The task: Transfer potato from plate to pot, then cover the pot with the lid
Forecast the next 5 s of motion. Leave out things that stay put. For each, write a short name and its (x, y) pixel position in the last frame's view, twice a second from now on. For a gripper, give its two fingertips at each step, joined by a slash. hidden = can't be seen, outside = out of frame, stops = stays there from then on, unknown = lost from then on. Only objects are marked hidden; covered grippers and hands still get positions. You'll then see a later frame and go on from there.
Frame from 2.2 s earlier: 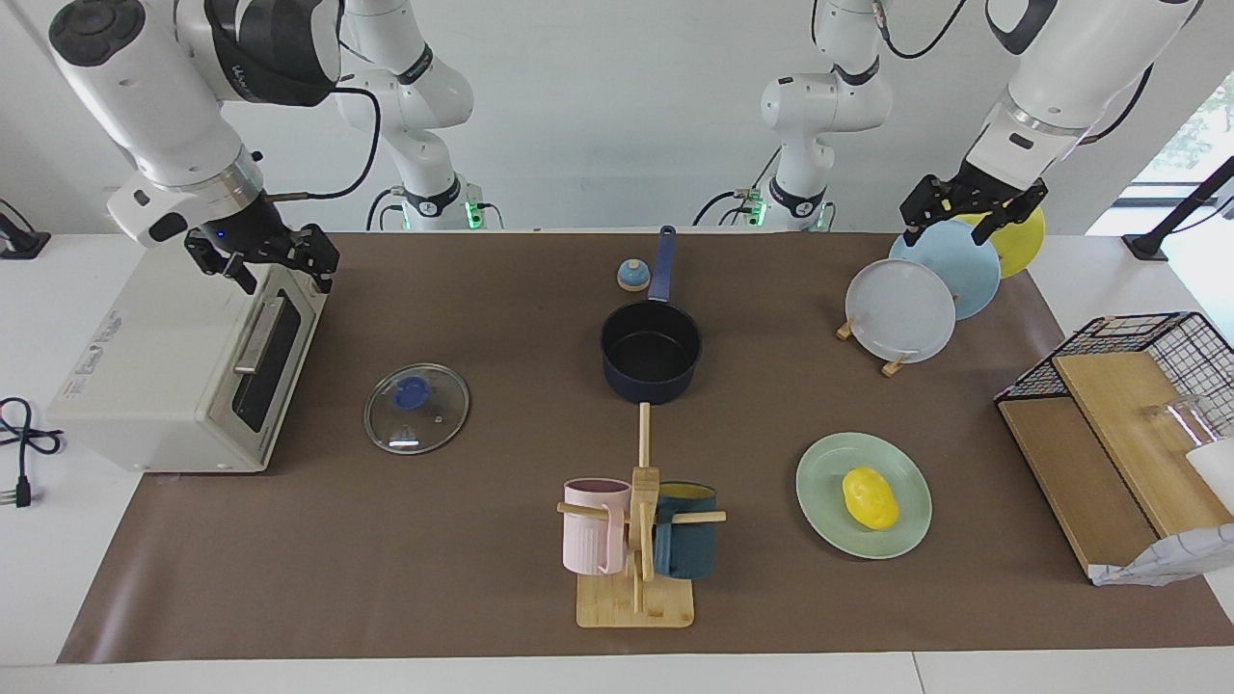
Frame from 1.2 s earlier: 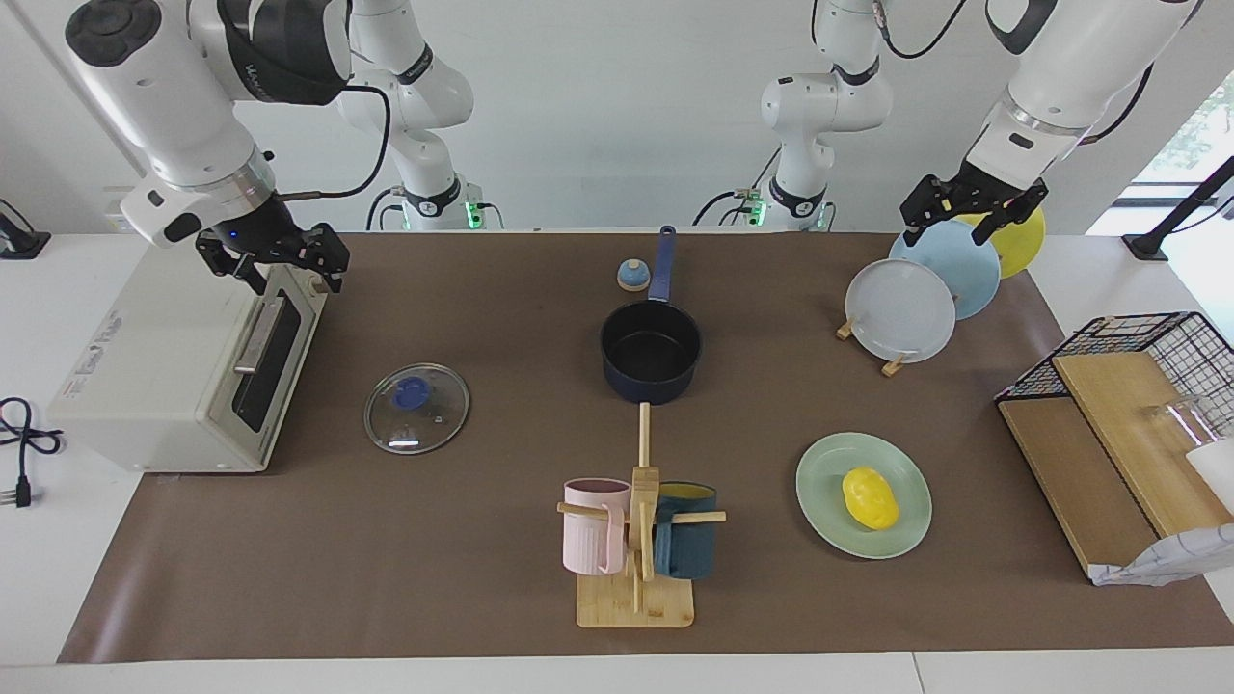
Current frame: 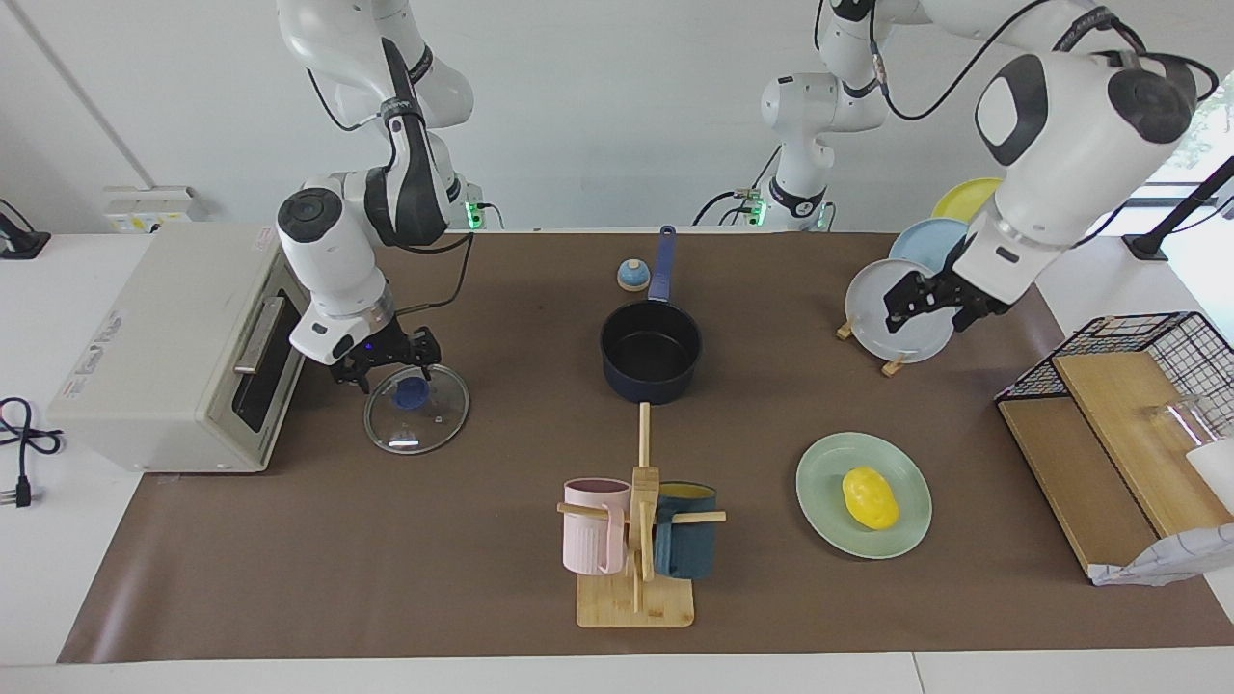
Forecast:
yellow potato: (870, 497) (870, 497) (870, 497) (870, 497) (870, 497) (871, 493) (839, 423) (754, 348) (657, 331) (648, 341) (648, 341)
glass lid with blue knob: (416, 407) (416, 407) (416, 407) (416, 407) (416, 407) (415, 407) (415, 405) (445, 388) (500, 361) stops
robot's left gripper: (894, 332)/(955, 330) (849, 472)/(904, 464) (868, 505)/(921, 490) (848, 513)/(897, 494) (849, 513)/(894, 493) (854, 510)/(884, 496) (845, 445)/(878, 434) (706, 332)/(743, 328) (631, 330)/(664, 332) (629, 345)/(660, 347) (627, 346)/(658, 349)
robot's right gripper: (369, 390)/(426, 378) (381, 401)/(435, 386) (385, 406)/(437, 387) (387, 406)/(438, 387) (387, 406)/(437, 389) (388, 407)/(434, 391) (394, 407)/(430, 395) (422, 384)/(460, 373) (479, 354)/(518, 345) stops

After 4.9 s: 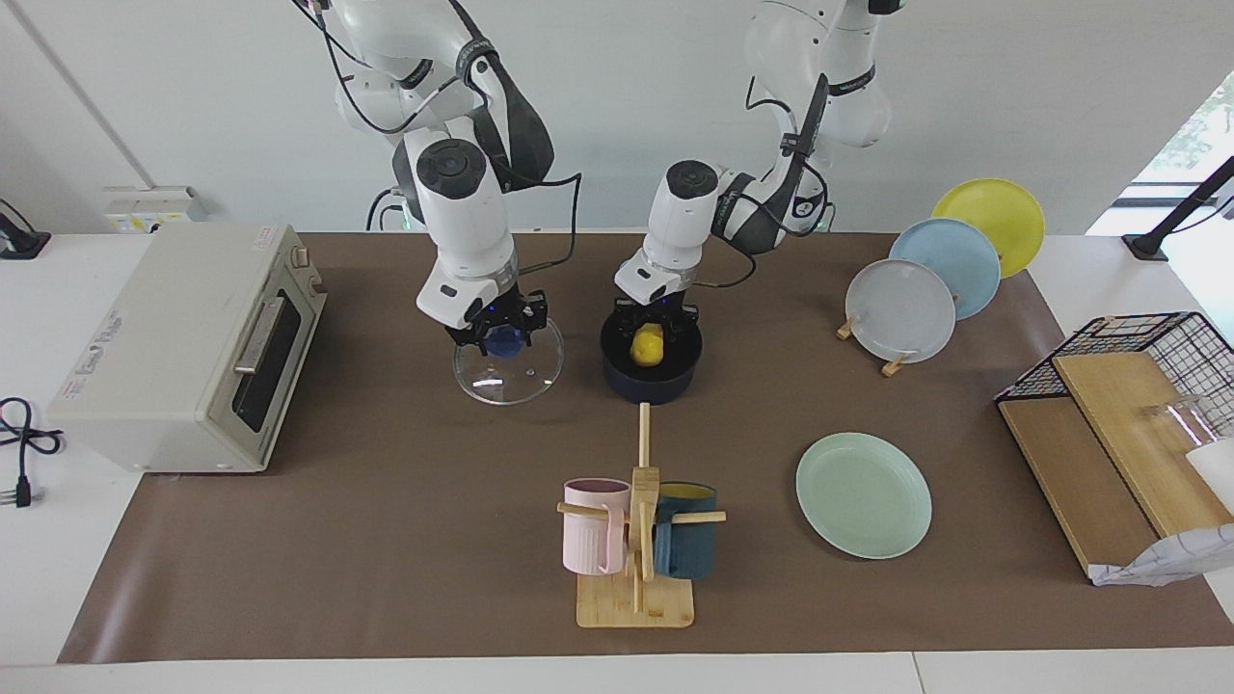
glass lid with blue knob: (507, 359) (507, 359) (509, 359) (595, 322) (646, 324) (650, 330) stops
robot's left gripper: (628, 347)/(659, 350) (623, 343)/(665, 349) (683, 326)/(740, 331) (862, 289)/(927, 295) (905, 279)/(968, 283) (915, 266)/(979, 270) (919, 239)/(985, 242) (914, 235)/(979, 239) (910, 245)/(975, 248) (917, 245)/(982, 245) (924, 244)/(988, 242)
robot's right gripper: (486, 352)/(524, 344) (486, 352)/(524, 344) (487, 352)/(525, 344) (570, 314)/(609, 310) (630, 312)/(667, 307) (637, 324)/(672, 319) (635, 328)/(671, 323) (635, 333)/(670, 328) (634, 335)/(669, 329) (611, 338)/(664, 332) (508, 312)/(572, 304)

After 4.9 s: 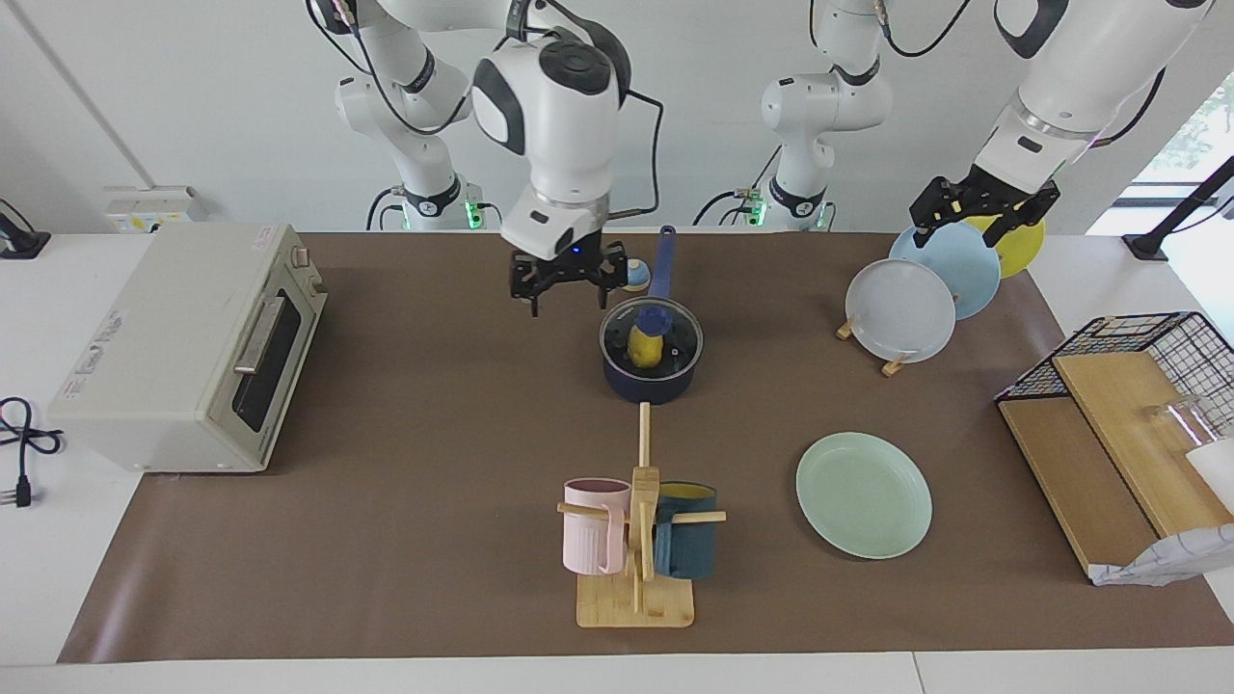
robot's right gripper: (535, 313)/(597, 307) (372, 285)/(443, 276) (310, 284)/(382, 279) (288, 277)/(358, 274) (260, 280)/(330, 280) (256, 279)/(325, 280) (247, 277)/(316, 279) stops

